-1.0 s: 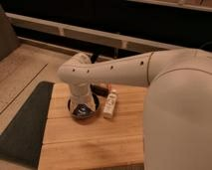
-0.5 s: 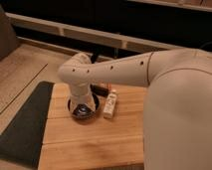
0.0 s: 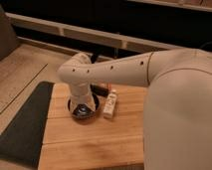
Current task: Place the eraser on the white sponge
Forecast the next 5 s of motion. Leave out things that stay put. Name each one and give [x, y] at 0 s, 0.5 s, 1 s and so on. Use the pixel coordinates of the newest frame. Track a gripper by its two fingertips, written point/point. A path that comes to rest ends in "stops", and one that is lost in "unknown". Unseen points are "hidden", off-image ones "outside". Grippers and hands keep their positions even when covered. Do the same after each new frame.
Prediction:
robot's right gripper: [74, 112]/[94, 110] [74, 112]/[94, 110] [74, 112]/[94, 110] [67, 116]/[87, 109] [66, 121]/[83, 107] [73, 114]/[86, 99] [88, 112]/[95, 96] [109, 109]/[112, 93] [111, 108]/[113, 92] [119, 99]/[120, 83] [121, 96]/[122, 81]

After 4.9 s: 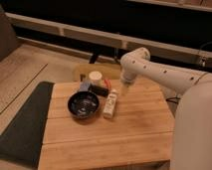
black eraser: [99, 91] [99, 91] [99, 91] [99, 91] [99, 91] [99, 91] [99, 89] [97, 86] [92, 85] [86, 86] [82, 87]
grey-white sponge: [84, 88] [84, 88] [84, 88] [84, 88] [84, 88] [84, 88] [84, 88] [84, 88] [84, 88] [82, 88] [79, 89]
robot's right gripper: [121, 96]/[122, 81] [123, 98]/[122, 83] [114, 97]/[112, 83] [106, 94]/[105, 80] [100, 94]/[101, 80] [99, 100]/[100, 87] [101, 95]/[101, 91] [99, 88]/[99, 87] [94, 86]/[94, 85] [88, 88]/[88, 87] [83, 91]/[82, 87]

